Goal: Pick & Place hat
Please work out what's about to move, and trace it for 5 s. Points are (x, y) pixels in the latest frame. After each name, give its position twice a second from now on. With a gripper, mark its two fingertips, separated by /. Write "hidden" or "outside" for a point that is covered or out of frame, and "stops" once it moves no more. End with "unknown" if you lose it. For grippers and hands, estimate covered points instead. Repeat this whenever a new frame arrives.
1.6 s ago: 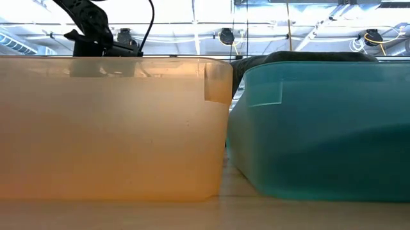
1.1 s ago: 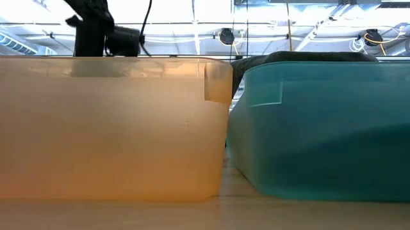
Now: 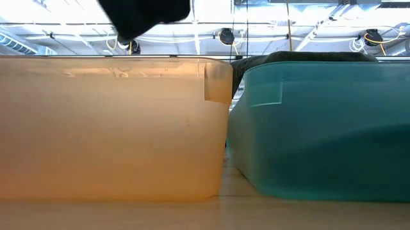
dark navy cap: (145, 1) hidden (208, 0) (207, 0) (206, 0) (205, 0) (220, 0) hidden (199, 0) (197, 0) (184, 0)

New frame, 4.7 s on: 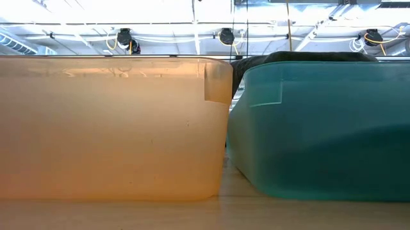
dark navy cap: (195, 0) (176, 0) (166, 0) (155, 16) (142, 51) (153, 76) (152, 90) (144, 112) (133, 143) stops
robot's left gripper: outside outside outside outside outside (145, 21)/(144, 19) (158, 51)/(145, 20) (156, 35)/outside (147, 9)/outside (136, 8)/outside (136, 2)/outside

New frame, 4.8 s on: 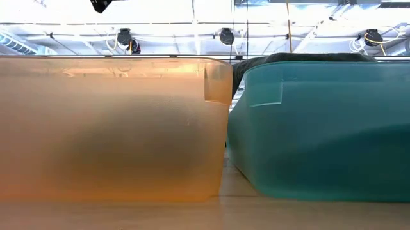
dark navy cap: hidden hidden hidden hidden hidden hidden hidden hidden (145, 78) (135, 51) (137, 30)
robot's left gripper: outside (152, 20)/(154, 10) (172, 59)/(182, 55) (165, 100)/(167, 103) (151, 125)/(143, 130) (156, 140)/(148, 146) (148, 149)/(147, 150) (138, 105)/(137, 105) (123, 57)/(123, 57) (128, 12)/(128, 12) outside

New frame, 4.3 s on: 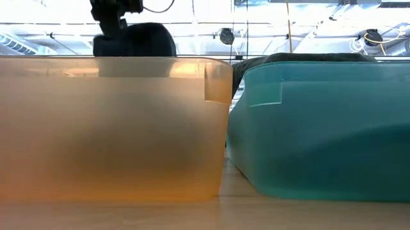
dark navy cap: (135, 59) (136, 38) (138, 18) (140, 0) hidden hidden hidden hidden hidden hidden hidden
robot's left gripper: (120, 40)/(120, 40) outside outside outside outside outside outside outside outside outside outside

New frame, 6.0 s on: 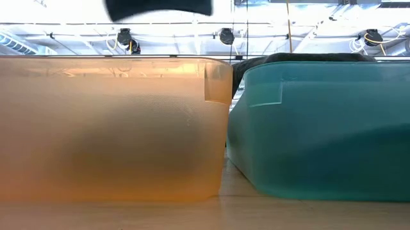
dark navy cap: (158, 0) (115, 0) (122, 70) (118, 111) (115, 127) stops
robot's left gripper: outside outside outside (149, 61)/(148, 59) (162, 74)/(155, 58) (167, 46)/(159, 12) (66, 47)/(54, 11) (18, 24)/outside outside outside outside

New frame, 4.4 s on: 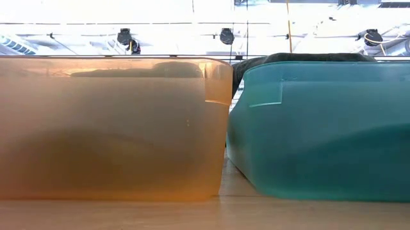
dark navy cap: hidden hidden hidden hidden (26, 29) (71, 5) hidden hidden hidden hidden hidden

